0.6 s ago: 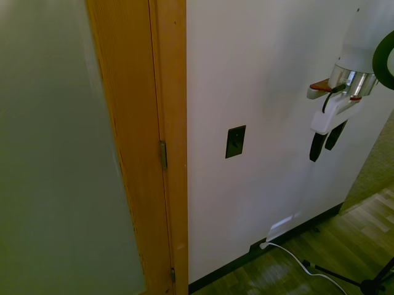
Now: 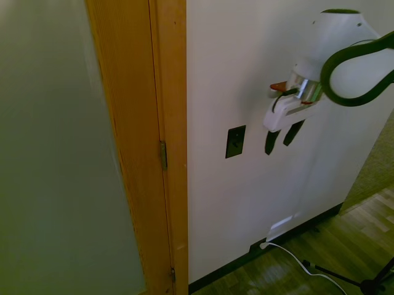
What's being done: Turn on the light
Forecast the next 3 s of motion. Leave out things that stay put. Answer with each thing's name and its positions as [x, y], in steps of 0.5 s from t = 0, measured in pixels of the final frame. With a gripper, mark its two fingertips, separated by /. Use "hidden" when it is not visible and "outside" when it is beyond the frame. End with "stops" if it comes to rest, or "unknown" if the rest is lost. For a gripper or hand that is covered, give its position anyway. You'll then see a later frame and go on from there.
robot gripper: [268, 154]/[286, 145] [235, 156]/[254, 150] [227, 153]/[247, 149] [232, 149]/[241, 148] [234, 146]/[240, 146] [235, 144]/[240, 143] [236, 142]/[240, 141]

